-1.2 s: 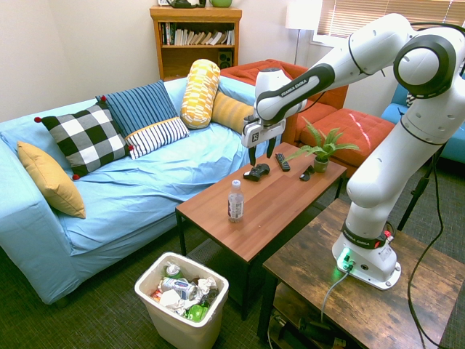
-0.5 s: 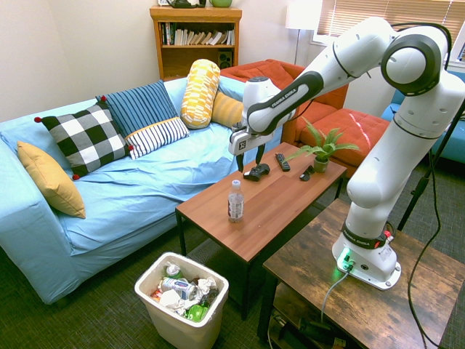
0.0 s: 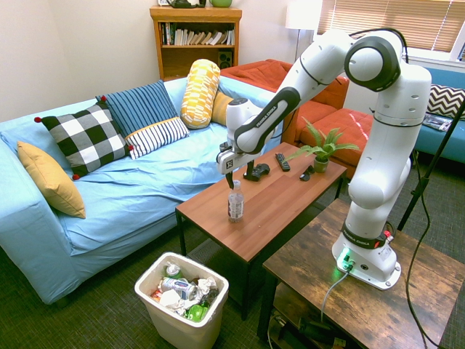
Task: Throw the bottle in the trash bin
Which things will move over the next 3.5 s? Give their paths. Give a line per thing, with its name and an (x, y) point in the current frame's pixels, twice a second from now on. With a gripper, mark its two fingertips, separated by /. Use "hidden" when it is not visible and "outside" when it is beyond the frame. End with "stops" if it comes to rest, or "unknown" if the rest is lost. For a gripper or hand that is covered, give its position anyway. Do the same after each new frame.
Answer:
clear plastic bottle: (235, 202) (235, 202) (235, 202) (235, 202) (213, 198) (194, 207) (184, 230) (174, 254)
robot gripper: (232, 188)/(248, 179) (231, 193)/(247, 184) (231, 192)/(243, 186) (231, 191)/(240, 186) (210, 188)/(218, 183) (191, 192)/(201, 185) (183, 204)/(193, 195) (174, 216)/(186, 204)

